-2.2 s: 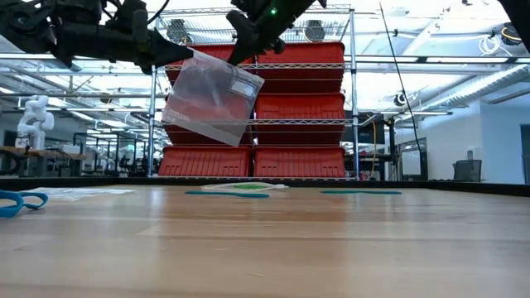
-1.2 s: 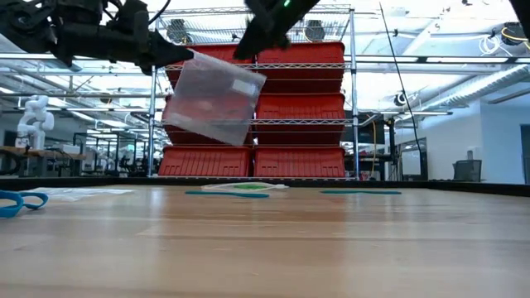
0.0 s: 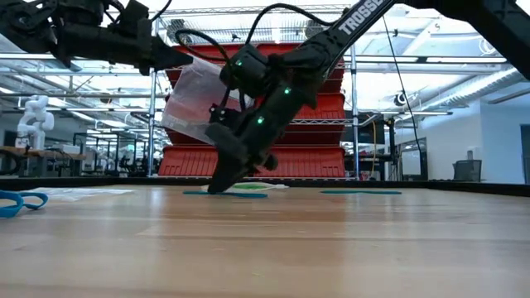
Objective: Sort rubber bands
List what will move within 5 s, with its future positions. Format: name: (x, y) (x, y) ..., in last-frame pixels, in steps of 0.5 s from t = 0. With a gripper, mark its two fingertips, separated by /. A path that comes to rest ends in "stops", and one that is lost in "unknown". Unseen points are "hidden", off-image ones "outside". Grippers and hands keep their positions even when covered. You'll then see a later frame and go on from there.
teal rubber band: (226, 194) (226, 194) (215, 119) (225, 65) (230, 45) (225, 63) (221, 78) (218, 93) (216, 97) (222, 111) (223, 116)
robot's right gripper: (212, 205)/(218, 205) (216, 196)/(216, 196) (207, 104)/(207, 104) (219, 31)/(219, 31) (225, 26)/(225, 26) (221, 35)/(221, 35) (223, 55)/(223, 55) (225, 71)/(225, 71) (221, 87)/(223, 87) (220, 58)/(225, 59) (283, 89)/(284, 91)

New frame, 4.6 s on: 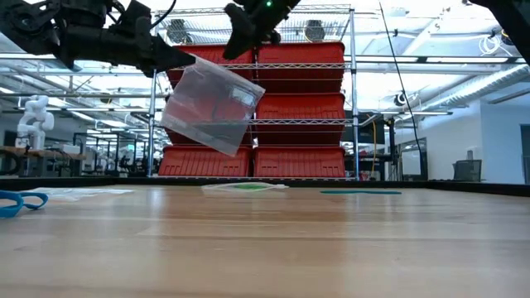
teal rubber band: (224, 114) (222, 116) (220, 117) (219, 117) (218, 118) (218, 119) (217, 121) (217, 122) (217, 122) (214, 123) (209, 125)
teal rubber band: (361, 192) (361, 192) (360, 192) (358, 189) (355, 189) (335, 183) (263, 125) (230, 56) (229, 54) (225, 69) (220, 84)
robot's right gripper: (224, 57)/(229, 58) (302, 105)/(302, 106) (354, 189)/(353, 185) (354, 196)/(355, 192) (354, 207)/(355, 207) (343, 202)/(343, 202) (264, 108)/(264, 108) (231, 34)/(231, 34) (229, 30)/(229, 30) (225, 50)/(225, 50) (223, 77)/(223, 77)

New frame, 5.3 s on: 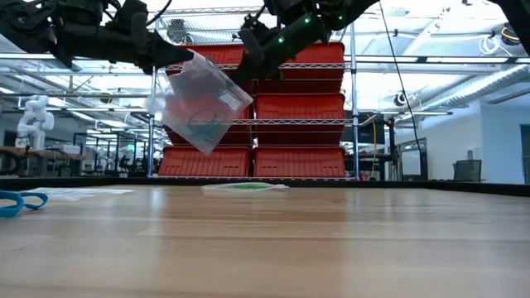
clear zip bag: (200, 103) (208, 101) (214, 102) (215, 102) (214, 102) (214, 102) (214, 102) (214, 102) (214, 102) (213, 102) (210, 102)
teal rubber band: (204, 124) (215, 124) (222, 123) (224, 123) (223, 123) (223, 123) (224, 123) (224, 123) (224, 123) (220, 125) (216, 125)
teal rubber band: (223, 89) (230, 93) (238, 93) (240, 96) (238, 96) (239, 92) (241, 87) (241, 97) (241, 108) (237, 115) (232, 116)
robot's right gripper: (226, 83)/(227, 83) (227, 74)/(231, 80) (236, 49)/(239, 54) (251, 72)/(256, 80) (228, 94)/(241, 100) (230, 95)/(233, 96) (232, 60)/(232, 61) (231, 37)/(231, 37) (228, 44)/(228, 44) (224, 61)/(224, 61) (214, 69)/(220, 73)

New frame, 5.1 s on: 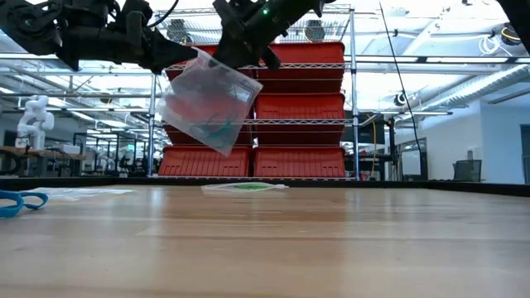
clear zip bag: (210, 102) (211, 101) (214, 103) (207, 124) (196, 156) (184, 188) stops
clear zip bag: (75, 193) (75, 193) (75, 193) (75, 193) (75, 193) (75, 193) (88, 194) (112, 195) (176, 197) (240, 198) (291, 199)
teal rubber band: (215, 125) (218, 125) (221, 127) (218, 142) (211, 165) (204, 188) stops
teal rubber band: (231, 116) (231, 120) (233, 125) (230, 140) (224, 163) (217, 186) stops
blue rubber band: (15, 203) (15, 203) (15, 203) (15, 203) (15, 203) (15, 203) (15, 203) (20, 203) (48, 203) (76, 203) (98, 204)
robot's left gripper: (196, 54)/(196, 54) (196, 55)/(196, 55) (197, 56)/(197, 56) (201, 87)/(201, 87) (198, 125)/(199, 126) (179, 91)/(180, 90) (171, 57)/(171, 55) (171, 57)/(171, 57) (171, 57)/(171, 57) (170, 65)/(170, 65) (177, 83)/(177, 82)
robot's right gripper: (210, 64)/(219, 71) (213, 55)/(224, 66) (211, 51)/(220, 62) (287, 77)/(290, 83) (246, 105)/(249, 112) (175, 98)/(180, 104) (91, 169)/(91, 169) (169, 214)/(169, 214) (320, 203)/(320, 203) (367, 179)/(367, 179) (269, 175)/(274, 172)

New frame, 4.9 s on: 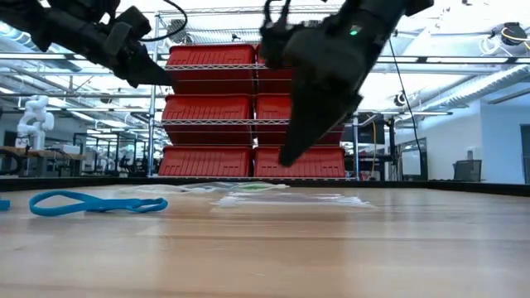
clear zip bag: (291, 199) (294, 189) (300, 159) (283, 123) (265, 121) (258, 118) (261, 119) (263, 121) (261, 120) (257, 118) (253, 115)
robot's left gripper: (176, 85)/(176, 84) (177, 81)/(177, 81) (186, 82)/(185, 82) (211, 65)/(202, 59) (223, 70)/(217, 67) (233, 67)/(226, 60) (230, 68)/(229, 68) (230, 69)/(230, 69) (231, 71)/(231, 71) (231, 70)/(231, 70) (229, 63)/(229, 63)
robot's right gripper: (281, 163)/(285, 163) (253, 207)/(260, 201) (261, 134)/(261, 134) (261, 69)/(261, 69) (252, 65)/(252, 65) (247, 61)/(247, 61) (248, 62)/(248, 62) (232, 48)/(238, 58) (230, 60)/(232, 63) (246, 73)/(247, 74) (280, 90)/(280, 90)

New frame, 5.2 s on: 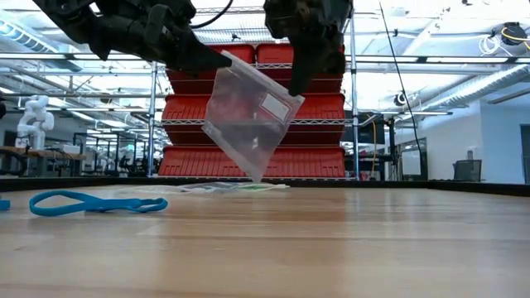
clear zip bag: (251, 113) (252, 115) (254, 117) (254, 118) (253, 118) (248, 120) (245, 120) (242, 117) (229, 115) (234, 122) (244, 131)
robot's left gripper: (229, 63)/(229, 63) (226, 67)/(226, 67) (226, 66)/(226, 66) (226, 67)/(226, 67) (226, 67)/(226, 67) (226, 72)/(226, 72) (226, 71)/(226, 71) (228, 66)/(228, 66) (229, 64)/(229, 64) (223, 78)/(223, 78) (215, 99)/(215, 99)
robot's right gripper: (294, 95)/(294, 95) (275, 55)/(278, 59) (262, 75)/(262, 75) (264, 59)/(264, 59) (259, 76)/(259, 76) (250, 80)/(250, 80) (229, 96)/(238, 100) (235, 101)/(235, 101) (221, 104)/(225, 106) (227, 94)/(242, 105) (248, 32)/(258, 51)

